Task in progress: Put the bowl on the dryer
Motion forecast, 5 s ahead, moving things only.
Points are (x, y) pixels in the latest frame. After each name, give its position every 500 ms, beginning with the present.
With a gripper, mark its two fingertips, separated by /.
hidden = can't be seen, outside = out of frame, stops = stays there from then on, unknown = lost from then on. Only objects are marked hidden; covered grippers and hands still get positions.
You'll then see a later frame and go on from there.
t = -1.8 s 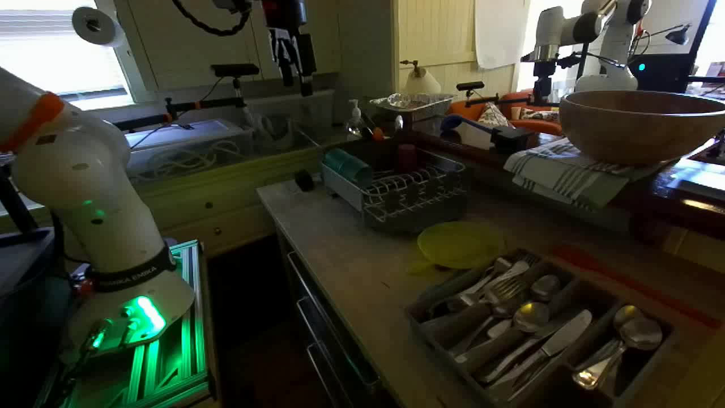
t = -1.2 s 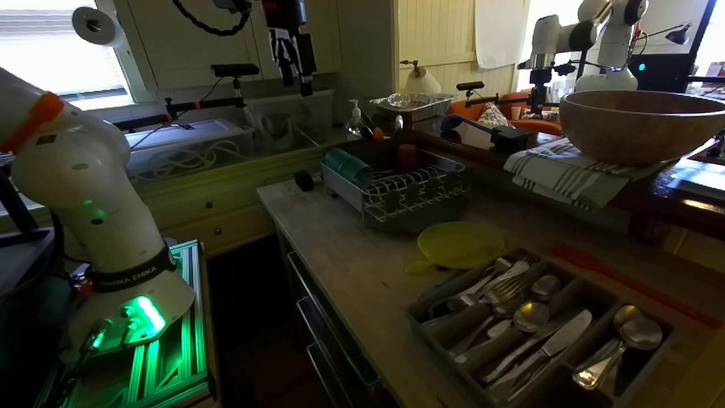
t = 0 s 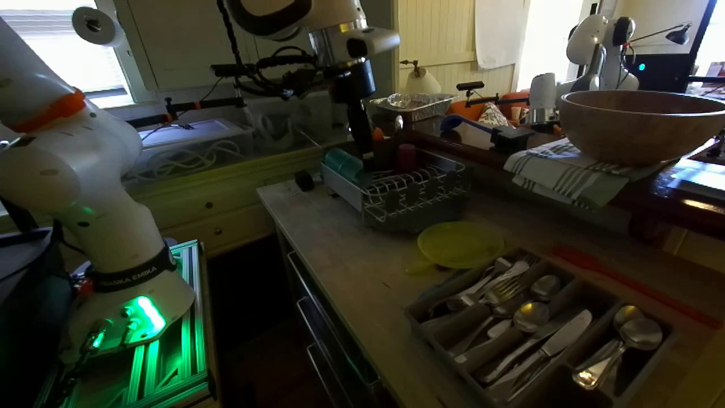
gripper: (372, 170)/(366, 153) (380, 208)/(379, 185) (380, 207)/(380, 184) (394, 210)/(395, 186) (397, 223)/(400, 198) (400, 230)/(404, 204) (407, 254)/(414, 224) (415, 269)/(424, 236) (425, 272)/(434, 239) (436, 279)/(446, 248) (448, 271)/(453, 257)

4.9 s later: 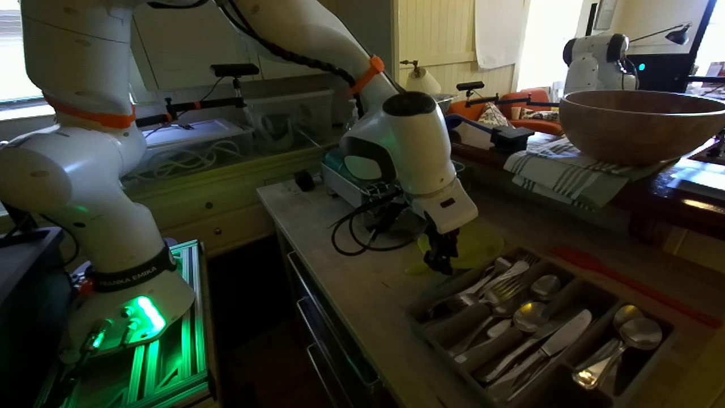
yellow-green shallow bowl: (461, 245) (464, 243) (468, 241) (477, 216) (482, 183) (478, 157) (469, 130) (453, 120) (440, 117) (443, 113) (446, 100)
gripper: (447, 273)/(452, 256) (453, 263)/(454, 262) (455, 263)/(455, 262) (466, 245)/(466, 244) (482, 204)/(482, 203) (487, 171)/(486, 170) (488, 129)/(487, 129) (469, 110)/(468, 110) (462, 102)/(461, 102) (463, 102)/(462, 102) (467, 71)/(466, 71)

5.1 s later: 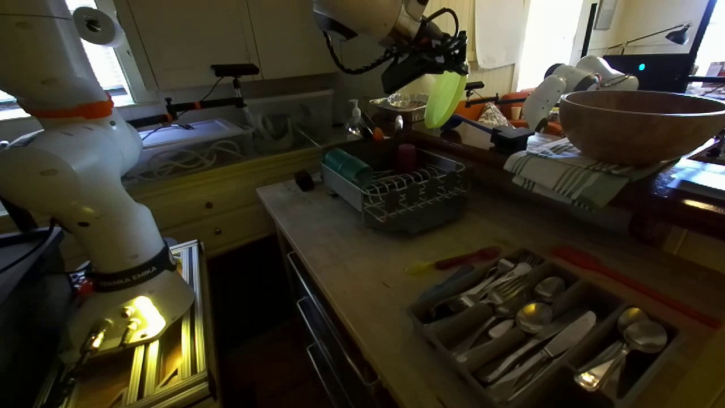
yellow-green shallow bowl: (446, 96) (438, 115) (429, 124) (426, 115) (426, 114) (423, 121) (421, 129) (420, 129) (419, 140) stops
gripper: (467, 71)/(466, 72) (458, 91)/(457, 91) (448, 101)/(447, 102) (446, 86)/(445, 87) (445, 84)/(444, 85) (443, 92)/(442, 92) (440, 108)/(438, 108) (441, 100)/(440, 101) (438, 115)/(437, 116) (437, 118)/(436, 119) (437, 109)/(436, 110)

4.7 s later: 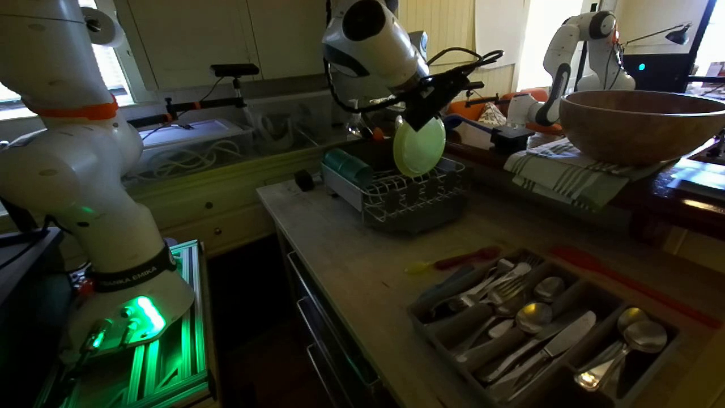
yellow-green shallow bowl: (419, 145) (418, 145) (417, 145) (419, 148) (420, 150) (421, 151) (421, 152) (423, 155) (423, 158) stops
gripper: (437, 116)/(436, 116) (435, 105)/(434, 106) (431, 112)/(430, 113) (434, 118)/(433, 119) (433, 121)/(432, 122) (435, 114)/(434, 115) (434, 121)/(433, 122) (440, 128)/(439, 129) (437, 128)/(437, 129) (429, 133)/(428, 134) (429, 133)/(428, 134)

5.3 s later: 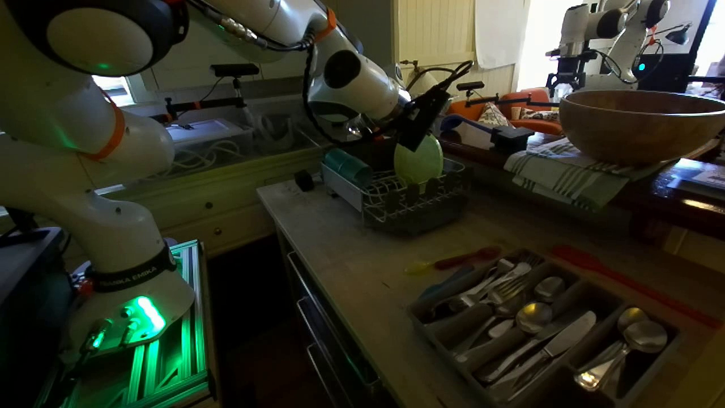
gripper: (429, 133)/(428, 134) (435, 117)/(426, 133) (436, 103)/(420, 133) (436, 85)/(421, 117) (441, 70)/(424, 103) (447, 63)/(425, 94) (446, 82)/(419, 107) (444, 92)/(413, 114) (444, 91)/(413, 113) (447, 102)/(415, 121) (442, 118)/(409, 130)

